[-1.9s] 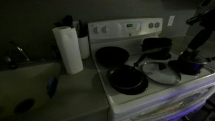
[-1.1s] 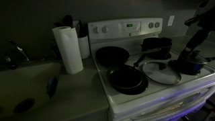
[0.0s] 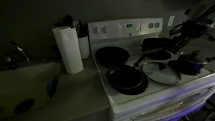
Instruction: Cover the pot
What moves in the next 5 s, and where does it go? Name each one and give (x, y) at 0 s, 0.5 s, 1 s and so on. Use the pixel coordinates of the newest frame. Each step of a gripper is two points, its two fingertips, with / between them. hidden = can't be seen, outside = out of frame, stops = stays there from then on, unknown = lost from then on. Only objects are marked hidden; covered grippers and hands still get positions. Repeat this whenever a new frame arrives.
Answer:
large glass lid: (162, 73) (162, 73) (162, 73) (162, 73) (162, 73) (162, 73) (161, 73) (161, 73) (160, 73) (157, 72) (156, 72)
black robot gripper: (164, 51)/(170, 55) (161, 55)/(170, 58) (158, 59)/(169, 62) (155, 63)/(169, 64) (154, 64)/(168, 65) (153, 66)/(167, 66) (152, 67)/(165, 67) (154, 66)/(164, 67) (156, 66)/(162, 67) (154, 64)/(160, 65) (152, 60)/(158, 61)

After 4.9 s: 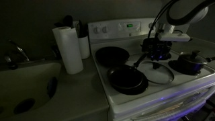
large glass lid: (156, 72) (156, 72) (156, 72) (156, 72) (156, 72) (155, 72) (156, 72) (158, 68) (160, 63) (160, 54) (161, 42)
black robot gripper: (153, 60)/(158, 61) (151, 61)/(160, 61) (150, 62)/(163, 62) (149, 65)/(164, 66) (147, 66)/(160, 66) (150, 66)/(157, 67) (152, 65)/(157, 66) (153, 62)/(159, 63) (155, 56)/(160, 57) (156, 48)/(161, 48) (158, 36)/(163, 37)

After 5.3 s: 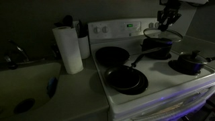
large glass lid: (163, 35) (164, 32) (163, 34) (162, 37) (159, 40) (157, 41) (158, 41) (160, 41) (159, 41) (158, 41) (157, 41)
black robot gripper: (160, 29)/(166, 29) (161, 27)/(166, 27) (160, 28)/(165, 28) (160, 31)/(165, 32) (157, 34)/(162, 35) (154, 36)/(158, 36) (156, 36)/(160, 37) (158, 36)/(162, 37) (156, 37)/(161, 37) (156, 37)/(160, 37) (154, 36)/(158, 37)

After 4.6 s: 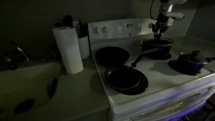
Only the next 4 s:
black two-handled pot: (157, 47) (155, 47) (154, 46) (154, 46) (154, 46) (156, 47) (160, 47) stops
black robot gripper: (156, 37)/(160, 37) (153, 36)/(158, 37) (152, 35)/(156, 36) (152, 35)/(156, 36) (152, 36)/(157, 37) (154, 36)/(159, 37) (159, 36)/(164, 37) (160, 36)/(165, 37) (155, 35)/(167, 36)

